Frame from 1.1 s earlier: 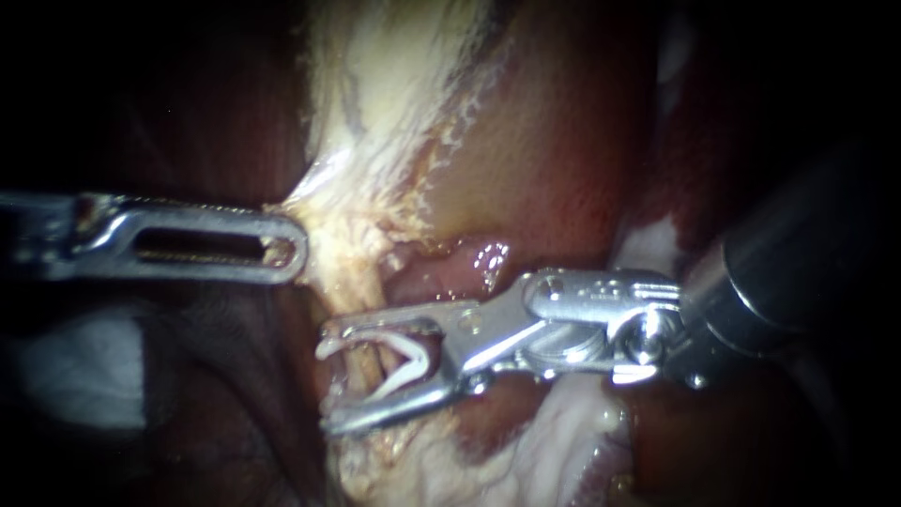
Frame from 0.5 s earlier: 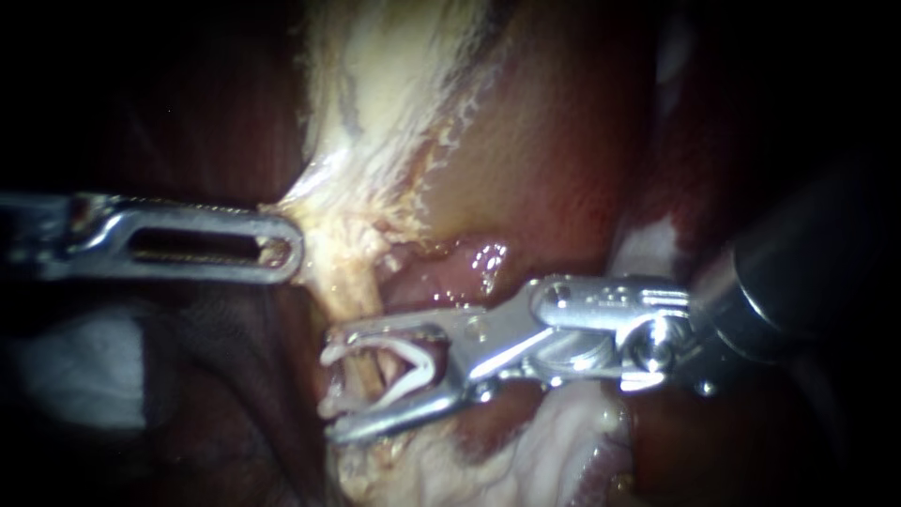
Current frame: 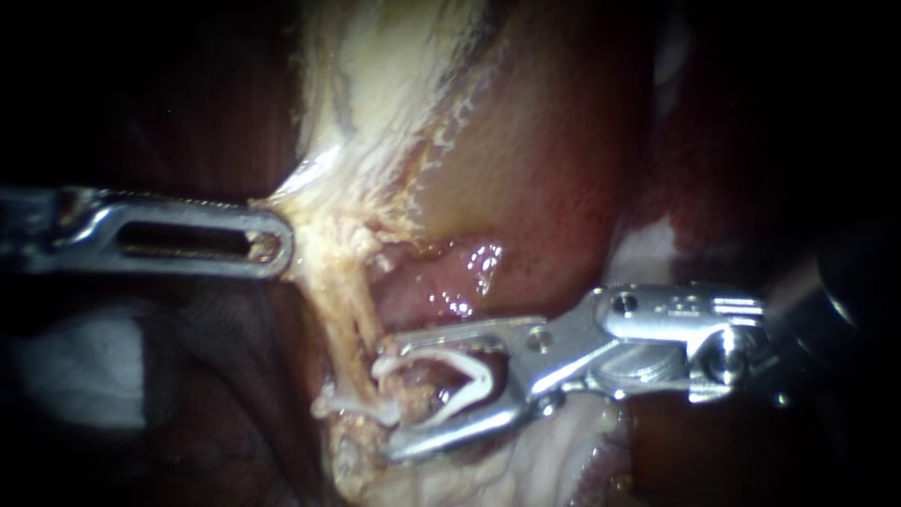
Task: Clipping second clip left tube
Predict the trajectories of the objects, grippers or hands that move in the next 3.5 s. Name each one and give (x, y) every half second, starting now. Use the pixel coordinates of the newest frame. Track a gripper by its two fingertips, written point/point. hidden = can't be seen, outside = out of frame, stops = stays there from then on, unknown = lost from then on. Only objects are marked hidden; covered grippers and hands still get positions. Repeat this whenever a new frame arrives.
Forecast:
white surgical clip: (441, 383) (426, 383) (412, 382) (397, 382) (383, 385) (366, 403) (342, 411) (338, 396)
right gripper: (381, 349)/(386, 453) (370, 348)/(371, 449) (358, 347)/(356, 445) (346, 346)/(341, 441) (350, 345)/(327, 440) (322, 365)/(314, 463) (296, 379)/(289, 469) (291, 390)/(289, 410)

